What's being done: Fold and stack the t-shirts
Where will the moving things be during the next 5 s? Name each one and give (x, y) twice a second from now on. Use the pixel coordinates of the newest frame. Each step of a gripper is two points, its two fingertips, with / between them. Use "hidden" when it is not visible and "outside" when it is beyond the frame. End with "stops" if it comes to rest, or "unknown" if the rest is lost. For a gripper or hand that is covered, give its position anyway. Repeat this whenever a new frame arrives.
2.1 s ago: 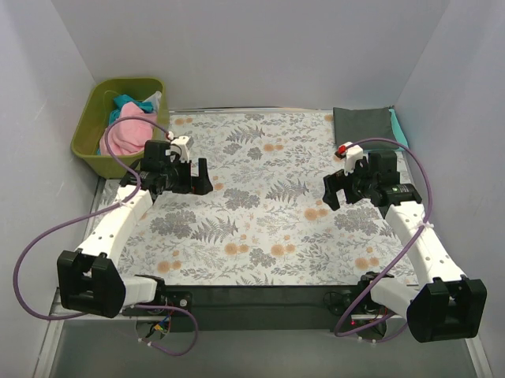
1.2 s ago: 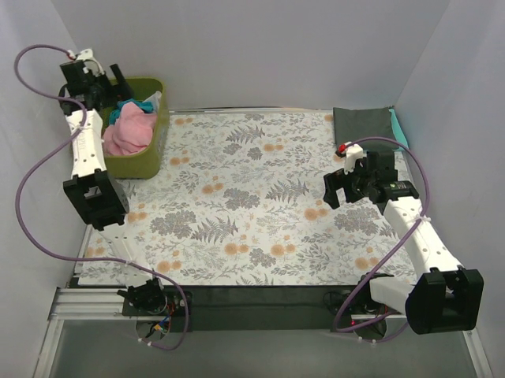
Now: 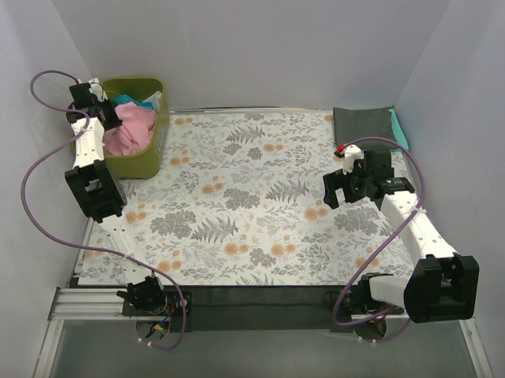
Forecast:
pink t-shirt: (129, 130) (115, 101) (167, 70) (197, 92) (235, 105) (279, 179) (269, 184) (261, 189) stops
robot's left gripper: (119, 123)/(121, 123) (98, 54)/(101, 53) (171, 10)/(173, 10) (194, 2)/(195, 2) outside (228, 131)/(230, 131) (175, 195)/(194, 193) (229, 168)/(240, 176) (251, 179)/(258, 186) (257, 179)/(265, 187) (257, 176)/(263, 183)
robot's right gripper: (325, 199)/(349, 189) (325, 199)/(350, 189) (328, 196)/(352, 186) (328, 193)/(353, 184) (328, 193)/(353, 184) (328, 196)/(352, 187) (323, 208)/(340, 201) (321, 192)/(334, 188) (321, 188)/(327, 186) (322, 188)/(324, 188) (324, 184)/(325, 184)

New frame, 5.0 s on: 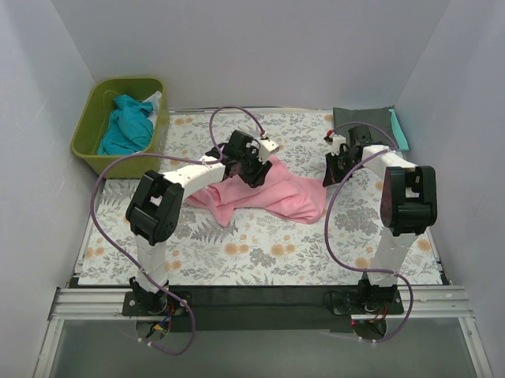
pink t-shirt: (261, 189) (261, 189) (263, 190) (263, 190) (264, 191) (269, 192) (273, 192) (276, 195) (276, 198) stops
robot's left gripper: (257, 176)/(264, 183) (259, 179)/(266, 186) (259, 183)/(266, 191) (262, 185)/(268, 192) (257, 174)/(259, 175) (214, 120)/(216, 121) (194, 119)/(196, 119) (197, 138)/(198, 139) (200, 146)/(202, 146) stops
robot's right gripper: (324, 185)/(325, 184) (324, 185)/(325, 185) (325, 185)/(326, 185) (325, 185)/(326, 185) (327, 186)/(328, 186) (356, 162)/(357, 161) (360, 184)/(361, 183) (351, 206)/(358, 192) (312, 178)/(323, 173) (302, 175)/(305, 174) (314, 150)/(315, 149)

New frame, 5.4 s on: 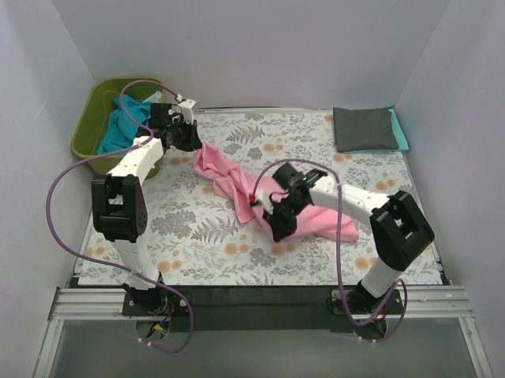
pink t-shirt: (275, 200) (277, 210) (278, 211) (277, 210) stops
robot's right gripper: (275, 240)/(276, 237) (294, 199)/(296, 194) (300, 239)/(304, 227) (303, 226)/(304, 225) (279, 191)/(279, 190) (270, 181)/(274, 174) (286, 200)/(290, 198) (283, 203)/(290, 202) (281, 203)/(288, 203) (280, 195)/(283, 195) (283, 197)/(284, 197)

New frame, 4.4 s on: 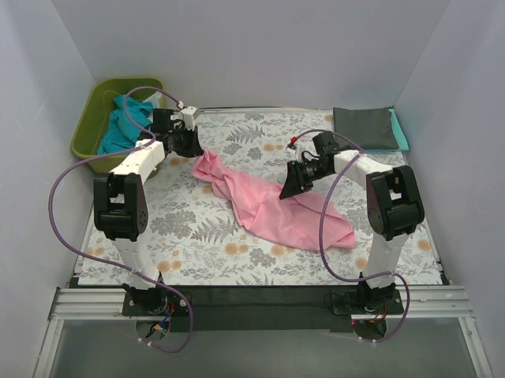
pink t-shirt: (276, 207) (276, 207) (276, 208) (276, 208) (276, 208) (275, 206) (273, 181) (269, 141) (267, 172) (255, 210) (251, 198)
robot's left gripper: (201, 152)/(203, 153) (201, 152)/(203, 153) (201, 152)/(203, 153) (201, 152)/(203, 152) (201, 152)/(203, 152) (201, 152)/(203, 152) (179, 118)/(181, 119) (150, 90)/(153, 91) (102, 113)/(107, 114) (161, 132)/(163, 133) (189, 143)/(191, 143)
robot's right gripper: (279, 197)/(283, 196) (283, 197)/(284, 196) (268, 216)/(269, 216) (286, 198)/(289, 194) (268, 213)/(272, 201) (275, 210)/(275, 209) (340, 143)/(341, 142) (392, 111)/(394, 110) (461, 106)/(464, 105) (356, 133)/(357, 131) (326, 143)/(332, 136)

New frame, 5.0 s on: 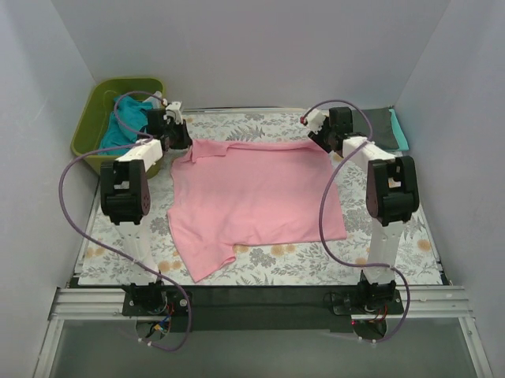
pink t-shirt: (251, 198) (251, 195) (251, 195) (258, 200) (261, 204) (261, 204) (261, 204) (261, 204) (260, 203) (258, 199) (257, 198)
robot's left gripper: (190, 142)/(193, 142) (177, 130)/(189, 131) (187, 187)/(192, 189) (192, 226)/(196, 229) (195, 144)/(206, 146) (197, 158)/(207, 157) (197, 160)/(208, 158) (194, 162)/(204, 160) (201, 150)/(203, 149) (200, 122)/(202, 121) (197, 127)/(204, 124)
robot's right gripper: (325, 143)/(332, 134) (327, 142)/(339, 130) (322, 210)/(328, 202) (339, 227)/(344, 218) (329, 199)/(338, 187) (326, 205)/(335, 194) (326, 207)/(335, 196) stops

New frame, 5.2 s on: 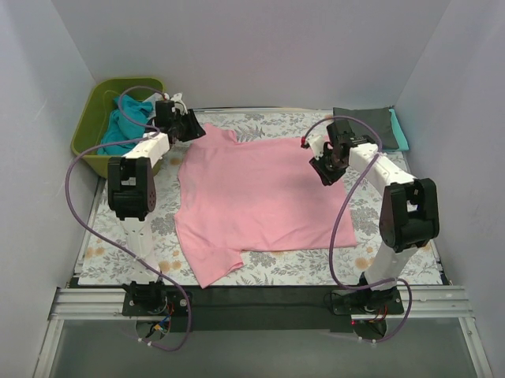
robot's left gripper: (199, 135)/(206, 133) (197, 159)/(205, 158) (189, 148)/(197, 148) (188, 137)/(202, 138) (190, 130)/(204, 131) (190, 132)/(204, 133) (187, 137)/(201, 138) (187, 133)/(196, 133) (191, 135)/(197, 135) (193, 131)/(195, 131) (191, 125)/(192, 126)
robot's right gripper: (324, 184)/(328, 180) (313, 150)/(315, 149) (316, 147)/(322, 144) (321, 133)/(330, 128) (321, 143)/(328, 139) (325, 137)/(334, 135) (324, 137)/(325, 137) (323, 137)/(324, 137) (323, 137)/(324, 137) (325, 133)/(326, 133) (329, 123)/(330, 122)

